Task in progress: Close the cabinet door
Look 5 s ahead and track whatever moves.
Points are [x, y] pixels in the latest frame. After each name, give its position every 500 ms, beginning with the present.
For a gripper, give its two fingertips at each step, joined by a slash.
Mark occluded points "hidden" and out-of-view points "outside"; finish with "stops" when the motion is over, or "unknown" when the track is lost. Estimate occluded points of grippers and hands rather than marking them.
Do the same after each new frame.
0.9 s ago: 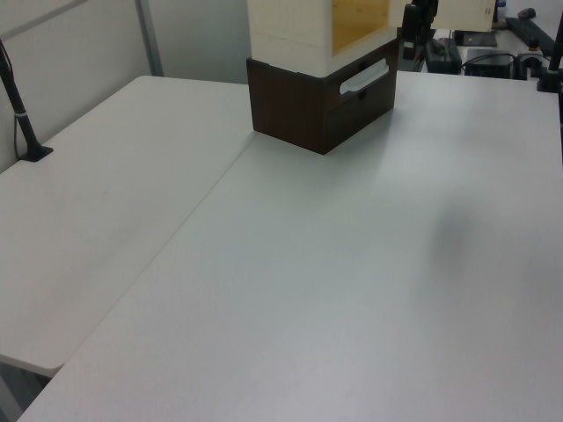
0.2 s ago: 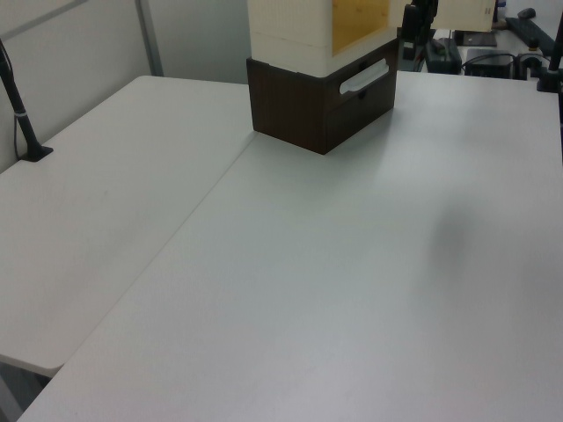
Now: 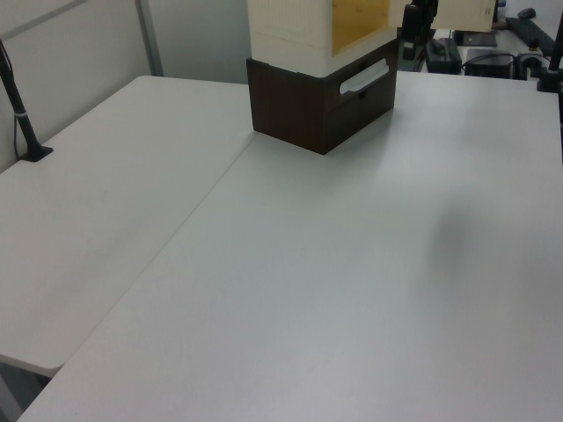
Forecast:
cream cabinet door with orange handle: [442, 12] [442, 12] [442, 12] [442, 12] [442, 12] [442, 12] [442, 12] [442, 12] [440, 14] [431, 17] [411, 20]
gripper: [423, 41]/[409, 58] [423, 41]/[409, 58] [426, 35]/[422, 47] [435, 5]/[434, 5] outside outside outside outside outside outside outside

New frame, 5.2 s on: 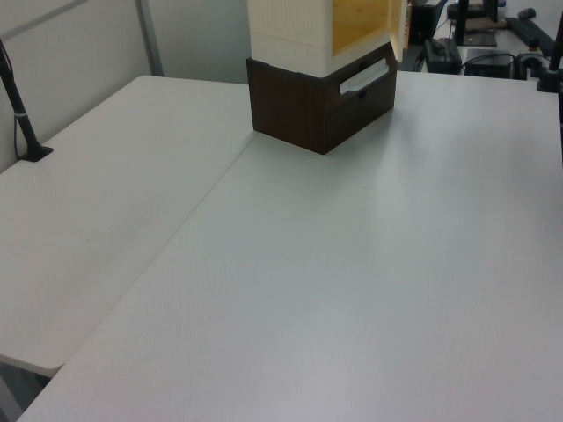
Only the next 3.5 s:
cream cabinet door with orange handle: [399, 21] [367, 20] stops
gripper: outside outside outside outside [386, 26]/[386, 26] [417, 34]/[416, 35] [425, 44]/[420, 49] [423, 37]/[411, 52]

